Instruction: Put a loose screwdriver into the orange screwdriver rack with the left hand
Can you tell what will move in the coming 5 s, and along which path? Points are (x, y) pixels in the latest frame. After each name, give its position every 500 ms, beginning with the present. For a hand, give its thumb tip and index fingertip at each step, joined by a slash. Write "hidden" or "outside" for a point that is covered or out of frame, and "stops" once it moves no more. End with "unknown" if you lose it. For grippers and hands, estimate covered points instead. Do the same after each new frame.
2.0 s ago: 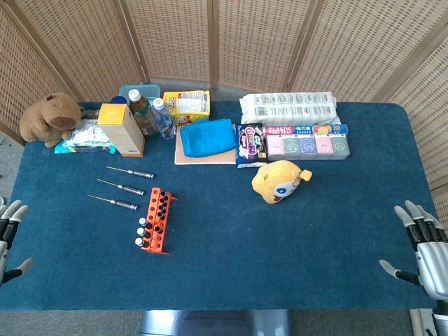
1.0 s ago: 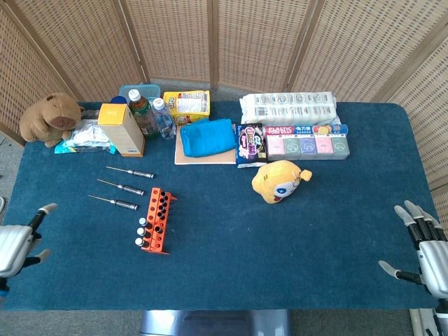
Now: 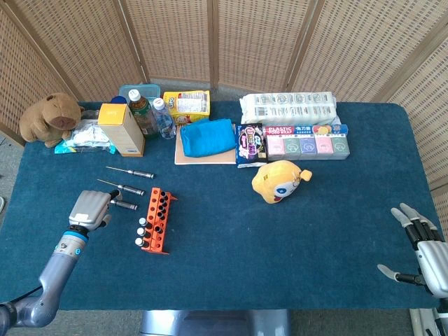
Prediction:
black and silver screwdriver: (119, 203) (119, 203) (119, 203) (119, 203) (119, 203) (118, 203) (118, 201) (116, 199) (99, 200) (86, 208) (112, 217)
left robot hand: (110, 216)/(121, 197) (116, 214)/(127, 199) (121, 212)/(130, 201) (126, 210)/(133, 202) (128, 209)/(133, 203) (129, 210)/(133, 205) (128, 211)/(131, 207) (121, 210)/(126, 205) (96, 208)/(104, 202) (80, 213)/(88, 208) (100, 223)/(109, 217)
right robot hand: (378, 265)/(392, 209) (377, 267)/(390, 210) (377, 267)/(391, 210) (379, 266)/(392, 209) (379, 266)/(392, 209) (378, 267)/(390, 209) (377, 267)/(389, 209) (376, 267)/(388, 210) (372, 269)/(383, 212) (369, 269)/(378, 213) (365, 266)/(372, 210)

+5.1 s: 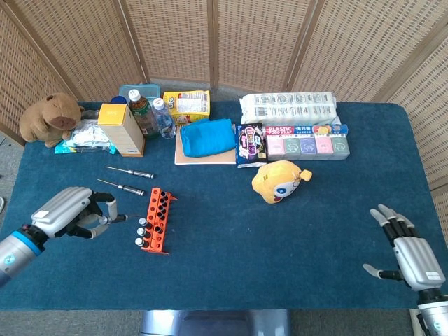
black and silver screwdriver: (117, 218) (124, 211) (127, 211) (132, 212) (135, 212) (136, 212) (136, 212) (138, 212) (141, 212) (145, 211) (147, 212)
left robot hand: (104, 225)/(113, 218) (113, 216)/(122, 209) (116, 214)/(124, 209) (123, 216)/(131, 209) (126, 215)/(134, 209) (127, 215)/(134, 209) (127, 215)/(135, 209) (129, 214)/(137, 209) (133, 213)/(141, 208) (138, 212)/(145, 206) (140, 214)/(148, 208)
right robot hand: (364, 265)/(371, 210) (382, 242)/(406, 190) (387, 237)/(418, 186) (389, 238)/(421, 187) (393, 238)/(426, 187) (393, 238)/(427, 187) (393, 238)/(427, 187) (393, 239)/(427, 187) (394, 238)/(428, 186) stops

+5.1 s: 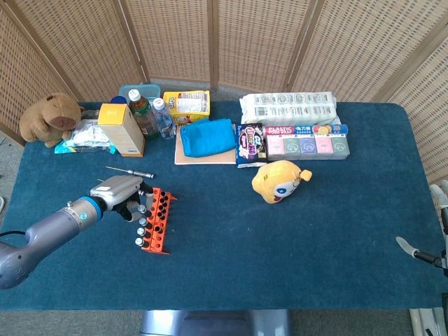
left robot hand: (141, 214)/(148, 209) (139, 217)/(146, 211) (139, 218)/(147, 212) (137, 217)/(147, 210) (138, 213)/(152, 199) (142, 214)/(159, 193) (142, 223)/(160, 201) (136, 226)/(152, 208) (134, 224)/(149, 208) (131, 225)/(148, 209) (128, 226)/(146, 211)

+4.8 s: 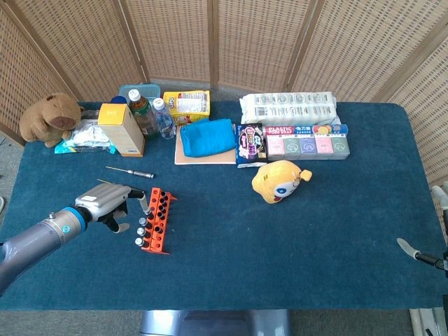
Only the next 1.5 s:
left robot hand: (129, 225)/(147, 211) (127, 228)/(144, 211) (126, 223)/(143, 207) (122, 220)/(143, 183)

